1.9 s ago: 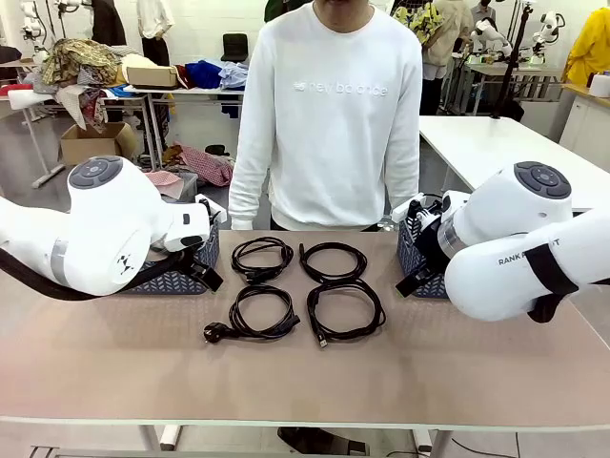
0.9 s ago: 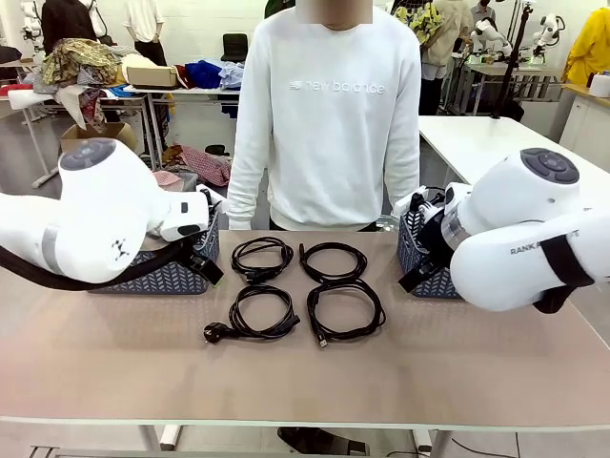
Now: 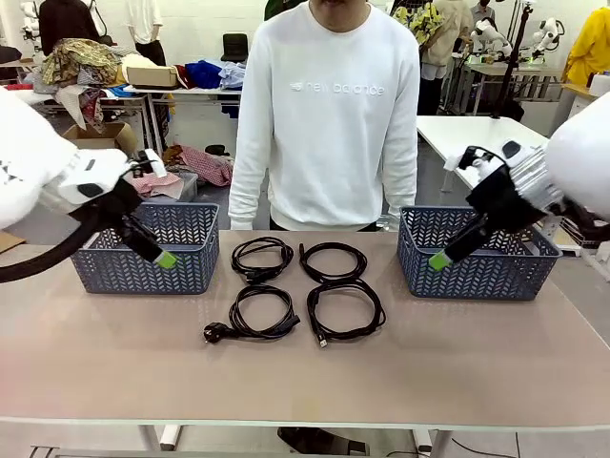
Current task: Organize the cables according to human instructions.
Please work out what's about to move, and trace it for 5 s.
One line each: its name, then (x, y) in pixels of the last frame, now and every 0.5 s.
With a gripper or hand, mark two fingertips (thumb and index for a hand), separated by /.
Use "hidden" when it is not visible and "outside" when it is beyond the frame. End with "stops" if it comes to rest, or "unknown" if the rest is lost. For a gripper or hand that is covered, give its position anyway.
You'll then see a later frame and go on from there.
hand on the left: outside outside outside (250, 246)/(242, 258) (213, 205)/(206, 213) (181, 196)/(170, 212) (180, 208)/(167, 231) stops
robot's left gripper: (172, 265)/(156, 242) (150, 257)/(141, 239) (148, 248)/(139, 234) (146, 248)/(137, 234) (146, 248)/(137, 234) (146, 248)/(137, 234) (146, 248)/(137, 234) (157, 254)/(150, 237) (201, 275)/(201, 251) (226, 296)/(231, 269) (225, 301)/(232, 273)
robot's right gripper: (449, 249)/(431, 266) (452, 238)/(441, 248) (453, 240)/(446, 249) stops

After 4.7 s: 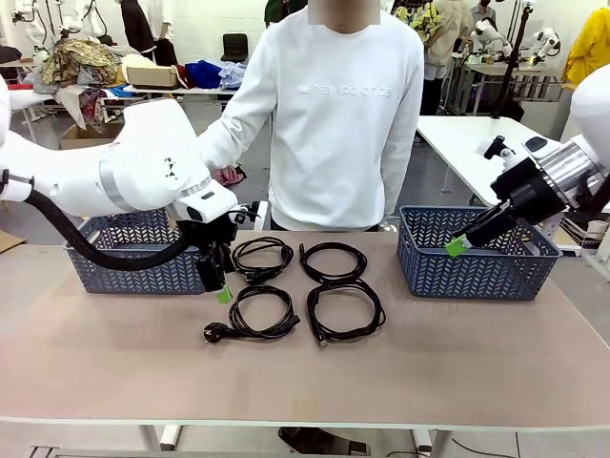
black power cable with plug: (254, 314) (254, 314) (254, 314) (254, 314) (254, 314) (254, 314) (254, 314) (254, 314) (253, 313) (253, 310) (239, 260)
hand on the left: (181, 208)/(172, 230) (181, 208)/(172, 230) (180, 208)/(169, 230) (179, 208)/(167, 230) (177, 208)/(166, 230) (176, 208)/(165, 230) (177, 208)/(165, 230) (177, 209)/(166, 231) (181, 203)/(170, 222) (197, 169)/(186, 177) outside
robot's left gripper: (226, 301)/(233, 273) (225, 301)/(232, 273) (231, 308)/(238, 279) (239, 332)/(248, 301) (245, 348)/(255, 316) (250, 349)/(258, 318) (255, 345)/(261, 324) (254, 341)/(256, 333) (254, 339)/(255, 335) (253, 331)/(254, 326) (239, 275)/(241, 270)

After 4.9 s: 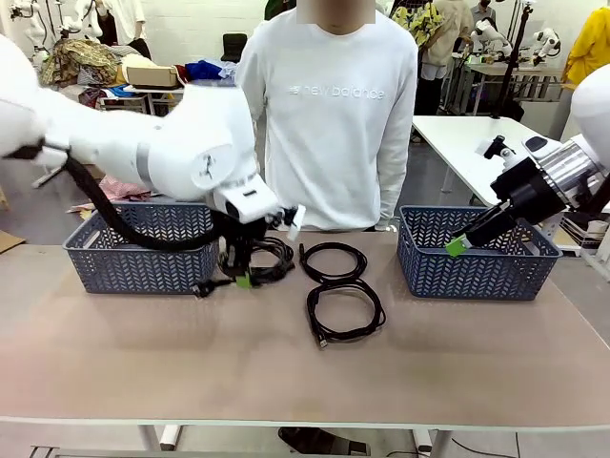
black power cable with plug: (246, 267) (210, 229) (197, 220) (195, 219) (183, 218) (153, 218) (152, 225) (155, 253) (155, 260) stops
robot's left gripper: (246, 289)/(248, 284) (208, 236)/(210, 232) (190, 228)/(191, 224) (193, 229)/(195, 225) (182, 227)/(184, 223) (152, 228)/(154, 224) (150, 237)/(153, 233) (146, 241)/(151, 233) (139, 241)/(152, 220) (137, 238)/(151, 217) (138, 235)/(151, 214)

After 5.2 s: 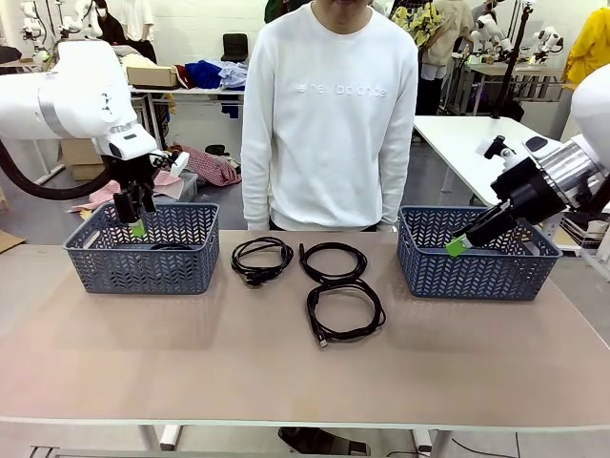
hand on the right: outside outside outside outside outside outside (394, 171)/(391, 181) (446, 182)/(467, 198) (446, 186)/(467, 203) (451, 188)/(471, 206) (459, 189)/(478, 207)
robot's left gripper: (139, 234)/(152, 213) (157, 234)/(166, 212) (183, 257)/(190, 233) (205, 282)/(212, 255) (215, 291)/(219, 261) stops

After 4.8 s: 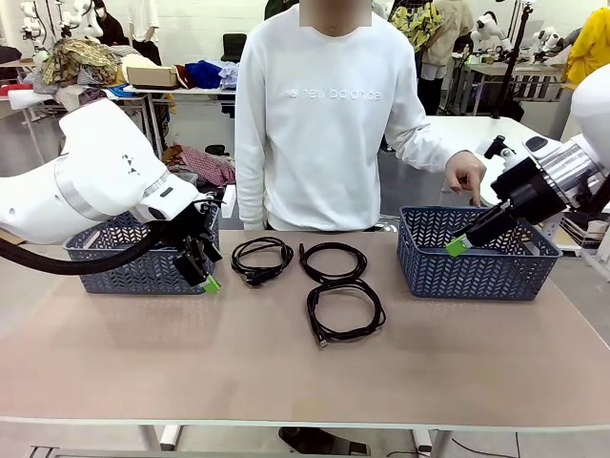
robot's right gripper: (455, 243)/(448, 252) (438, 256)/(421, 263) (403, 262)/(373, 272) (379, 267)/(347, 280) (383, 265)/(351, 278) (385, 277)/(342, 284) (367, 299)/(321, 299) (344, 305)/(300, 304) (343, 304)/(299, 303) (345, 308)/(302, 307) (339, 317)/(297, 314)

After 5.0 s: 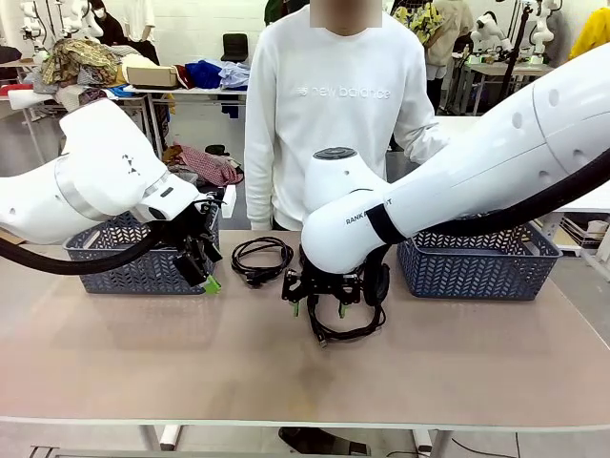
black coiled USB cable: (345, 311) (345, 311) (345, 311) (345, 311) (347, 314) (360, 307) (388, 269) (413, 224) (420, 208) stops
robot's right gripper: (339, 317)/(297, 314) (338, 317)/(297, 314) (325, 319)/(298, 318) (317, 321)/(309, 321) (314, 321)/(309, 321) (324, 314)/(318, 314) (356, 277)/(350, 277) (385, 236)/(380, 238) (405, 219)/(401, 222) (414, 219)/(411, 221) (413, 219)/(410, 222)

